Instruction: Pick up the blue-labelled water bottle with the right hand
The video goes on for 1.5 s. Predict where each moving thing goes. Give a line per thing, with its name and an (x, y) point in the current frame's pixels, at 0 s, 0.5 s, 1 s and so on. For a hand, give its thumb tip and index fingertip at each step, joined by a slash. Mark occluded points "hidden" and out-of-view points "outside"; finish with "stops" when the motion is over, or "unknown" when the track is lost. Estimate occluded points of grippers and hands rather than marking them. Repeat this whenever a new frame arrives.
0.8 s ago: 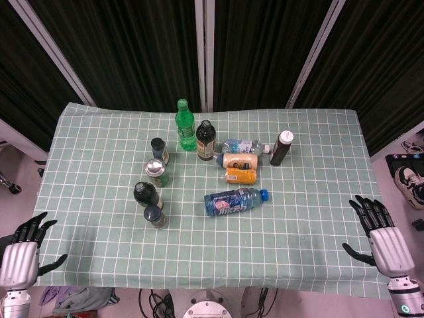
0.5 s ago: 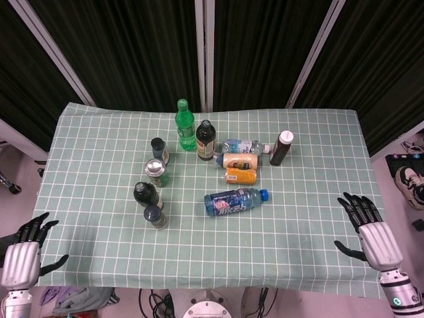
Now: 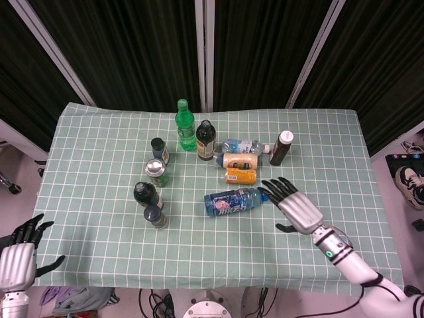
blue-labelled water bottle: (235, 201) (235, 201) (216, 213) (201, 223)
right robot hand: (276, 225)/(258, 188) (232, 217)/(208, 189) (216, 228)/(190, 203) (203, 238)/(176, 215)

